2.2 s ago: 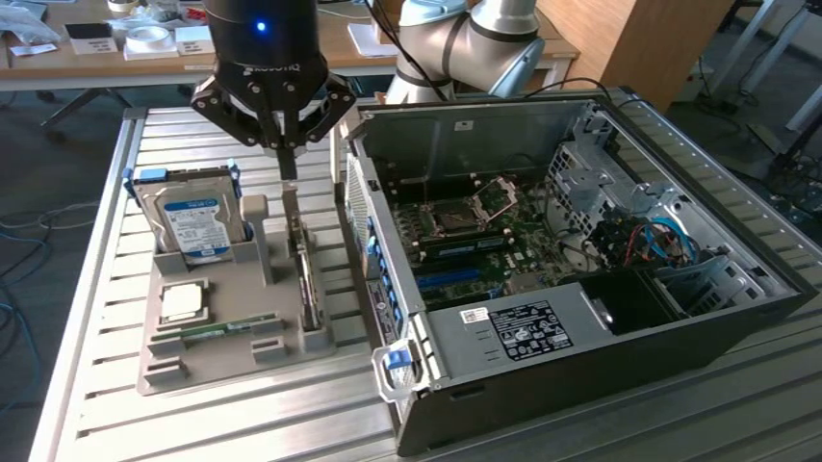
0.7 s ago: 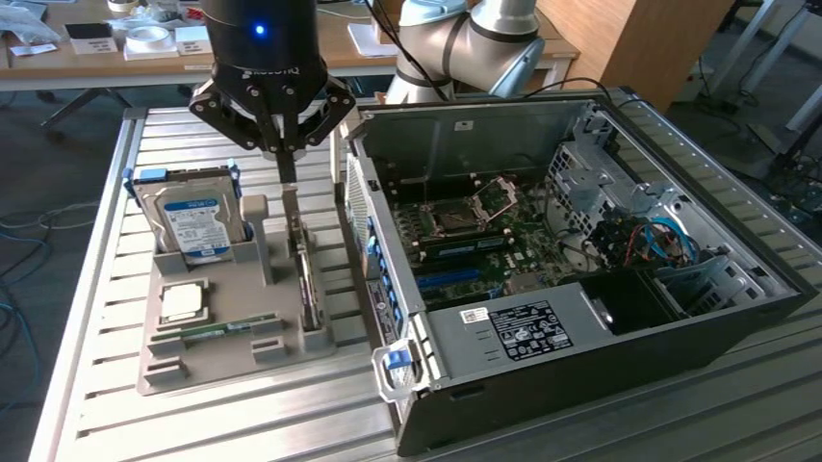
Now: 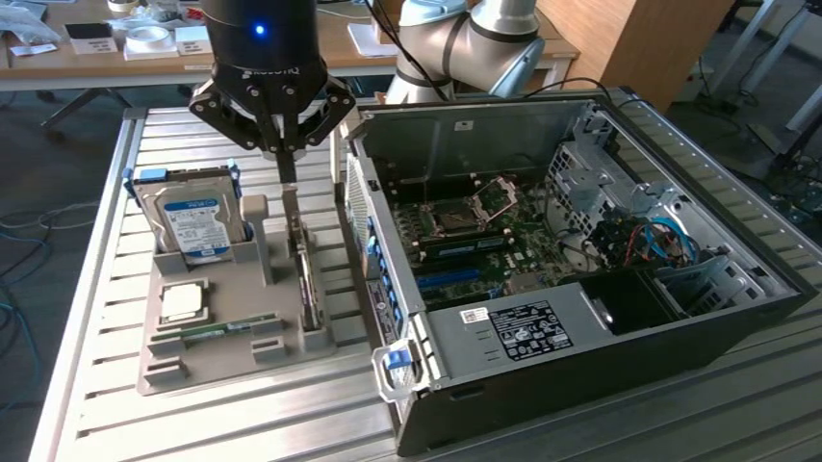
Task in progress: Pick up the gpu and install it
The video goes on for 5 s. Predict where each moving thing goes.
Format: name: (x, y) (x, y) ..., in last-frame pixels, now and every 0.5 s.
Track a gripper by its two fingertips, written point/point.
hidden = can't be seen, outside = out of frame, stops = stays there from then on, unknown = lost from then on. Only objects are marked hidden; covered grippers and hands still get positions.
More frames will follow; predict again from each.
gripper: (289, 179)/(288, 179) (289, 179)/(288, 179) (297, 179)/(281, 180) (306, 177)/(271, 180) (306, 177)/(271, 180) (306, 179)/(272, 182) (307, 184)/(272, 187) stops

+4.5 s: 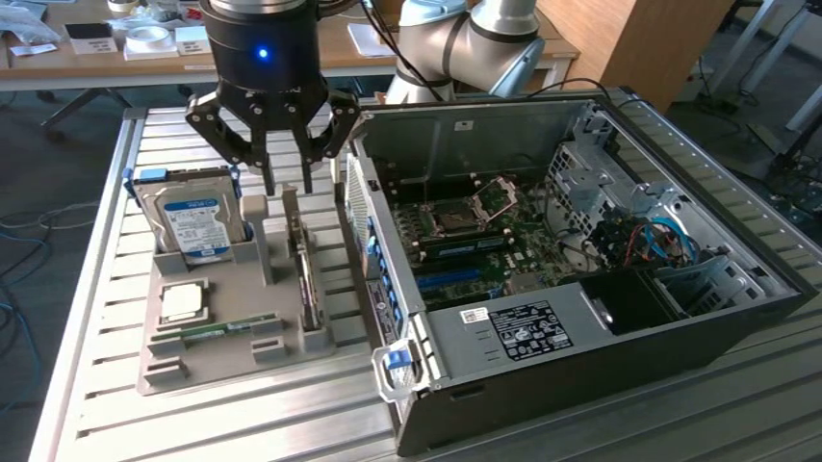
gripper: (307, 189)/(273, 192) (307, 189)/(273, 192) (307, 192)/(274, 195) (307, 193)/(274, 196) (307, 193)/(274, 196) (308, 195)/(275, 198) (308, 199)/(275, 202) (309, 206)/(276, 209) (309, 212)/(277, 215) (310, 216)/(278, 219) (310, 219)/(279, 222)

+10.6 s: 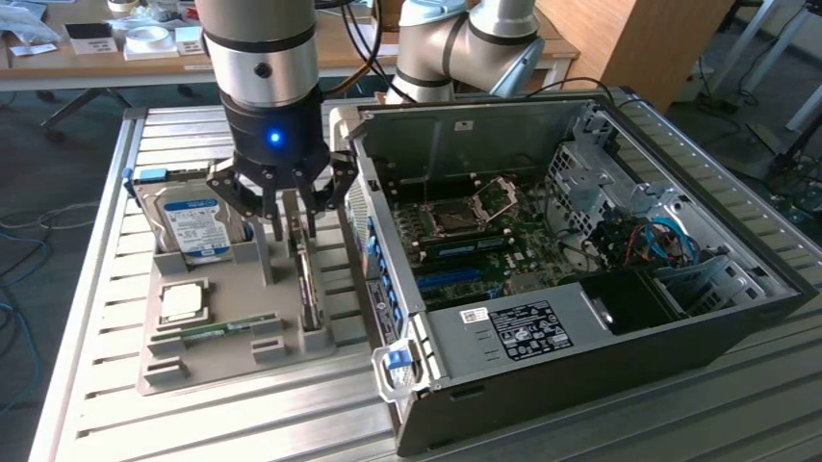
gripper: (312, 233)/(282, 236) (312, 235)/(282, 238) (312, 235)/(282, 238) (312, 236)/(282, 239) (312, 238)/(282, 241) (312, 238)/(282, 241) (312, 240)/(283, 243) (313, 242)/(283, 245) (313, 242)/(283, 245) (313, 245)/(284, 249) (313, 250)/(284, 253)

